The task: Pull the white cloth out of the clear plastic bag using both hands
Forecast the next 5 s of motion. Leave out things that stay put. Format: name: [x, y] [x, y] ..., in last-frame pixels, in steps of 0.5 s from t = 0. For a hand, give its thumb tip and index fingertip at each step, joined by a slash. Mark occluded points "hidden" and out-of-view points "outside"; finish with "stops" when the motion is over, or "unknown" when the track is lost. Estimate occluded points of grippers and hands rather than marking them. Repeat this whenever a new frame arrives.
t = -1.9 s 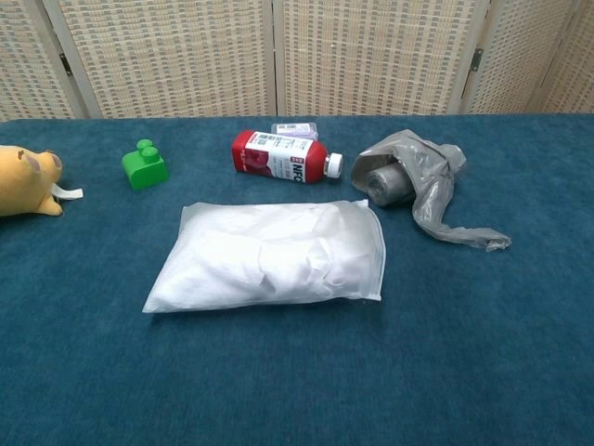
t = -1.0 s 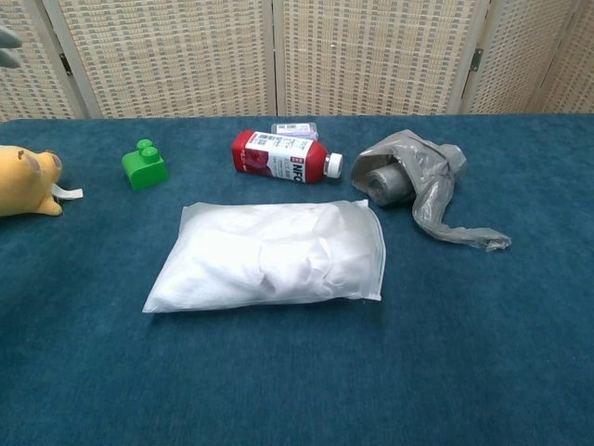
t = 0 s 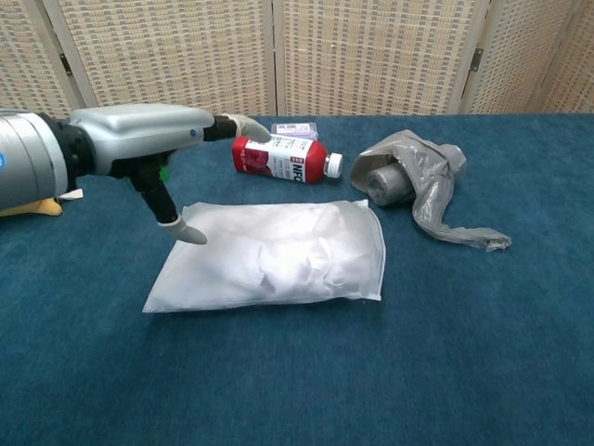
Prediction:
white cloth: [271, 255] [271, 255] [271, 255] [270, 255] [267, 255] [268, 237] [275, 209] [287, 179] [294, 160] [295, 138] [291, 121]
clear plastic bag: [271, 255] [271, 255] [271, 255] [270, 255] [267, 255] [268, 237] [274, 209] [285, 179] [292, 160] [293, 138] [290, 121]
left robot hand: [206, 242]/[269, 140] [220, 275]/[287, 182] [225, 287]/[286, 204] [224, 293]/[278, 216] [223, 291]/[276, 224] [238, 271]/[273, 211] [251, 244]/[274, 187] [258, 218]/[281, 157] [265, 204]/[291, 138] [265, 185]/[290, 115] [262, 170]/[289, 99]
right robot hand: outside outside outside outside outside outside outside outside [538, 131]/[519, 73] [449, 119]/[432, 65] [415, 127]/[395, 68]

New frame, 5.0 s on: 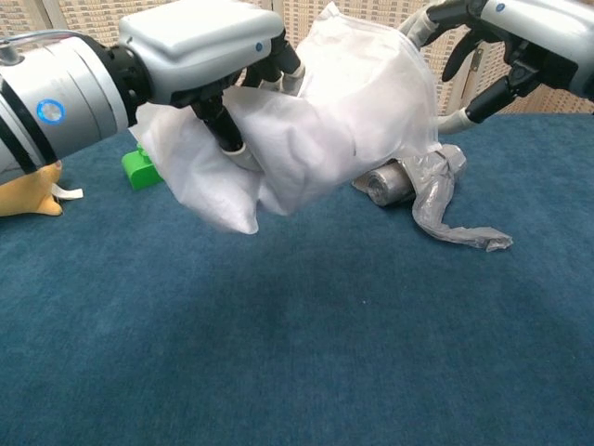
white cloth: [291, 121] [284, 117] [279, 111] [275, 108] [271, 126] [253, 166] [255, 192] [293, 213] [318, 219] [329, 221] [333, 223]
clear plastic bag: [290, 121] [282, 117] [276, 111] [272, 108] [268, 126] [249, 168] [249, 196] [287, 220] [310, 225] [322, 226] [326, 227]
left robot hand: [262, 170]/[289, 99] [260, 167]/[288, 97] [259, 160]/[289, 92] [262, 156]/[291, 83] [250, 176]/[276, 107] [207, 208]/[236, 147] [184, 228]/[221, 160] [185, 230]/[244, 143] [193, 248]/[242, 179] [218, 267]/[254, 213] [251, 285]/[278, 237]
right robot hand: [415, 127]/[395, 68] [400, 132]/[379, 67] [383, 136]/[362, 73] [371, 107]/[351, 68] [372, 92]/[354, 68] [363, 94]/[350, 85] [368, 108]/[359, 100] [388, 117]/[378, 110] [415, 133]/[405, 125] [428, 143]/[419, 136] [432, 146]/[422, 139]

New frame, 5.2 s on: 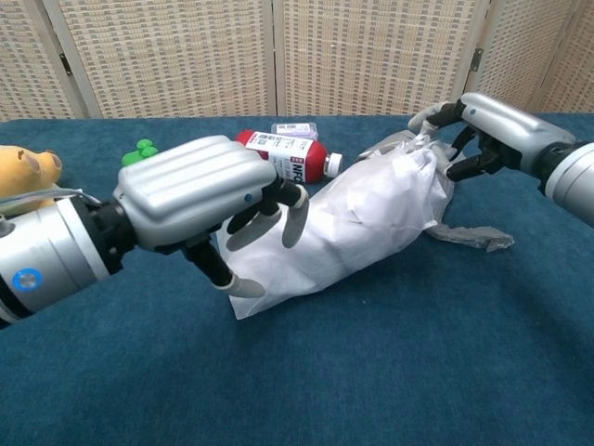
left robot hand: [264, 293]/[288, 247] [282, 309]/[303, 267] [273, 316]/[299, 277] [258, 322]/[293, 279] [243, 329]/[287, 280] [233, 328]/[271, 280] [228, 324]/[256, 282] [235, 325]/[254, 288] [243, 319]/[256, 290] [250, 306]/[257, 290] [251, 301]/[254, 292]
right robot hand: [432, 147]/[423, 139] [429, 150]/[420, 142] [429, 151]/[420, 143] [428, 151]/[420, 144] [428, 151]/[420, 144] [427, 152]/[419, 145] [425, 154]/[417, 148] [424, 158]/[415, 152] [424, 160]/[415, 155] stops

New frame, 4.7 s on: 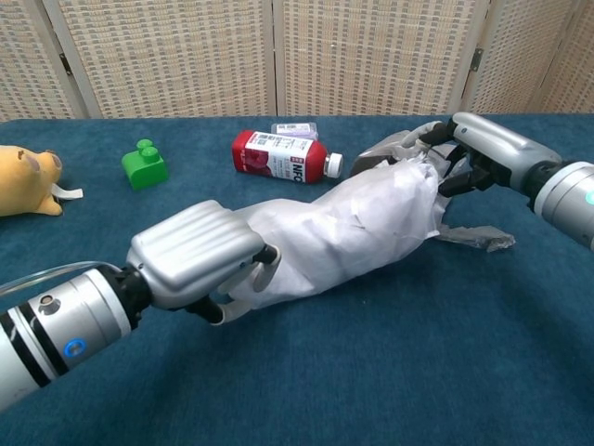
white cloth: [332, 230] [331, 230] [334, 221] [337, 190] [349, 157] [368, 131] [401, 143] [413, 151] [417, 183] [412, 219] [408, 230]
clear plastic bag: [327, 232] [326, 232] [327, 226] [317, 202] [296, 183] [272, 174] [237, 186] [197, 184] [174, 197] [168, 215] [167, 220]
left robot hand: [251, 303]/[256, 291] [251, 299]/[252, 293] [248, 289]/[248, 284] [222, 256]/[222, 250] [189, 229]/[189, 224] [158, 209]/[158, 204] [121, 181]/[120, 176] [84, 167]/[83, 160] [69, 172]/[86, 130] [61, 178]/[89, 86] [32, 149]/[51, 47]
right robot hand: [424, 163]/[415, 157] [423, 163]/[414, 158] [428, 154]/[420, 147] [433, 113]/[425, 106] [445, 77]/[436, 70] [462, 53]/[453, 44] [497, 44]/[487, 35] [518, 36]/[508, 28] [505, 77]/[501, 37] [500, 110]/[497, 46] [536, 125]/[525, 52]

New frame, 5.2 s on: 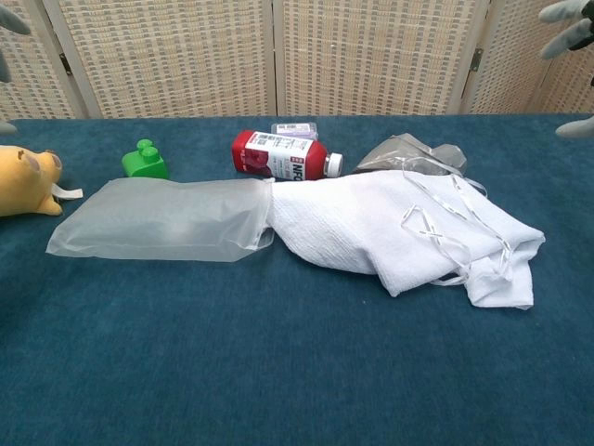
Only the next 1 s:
right robot hand: [557, 133]/[541, 57] [592, 151]/[582, 98] outside

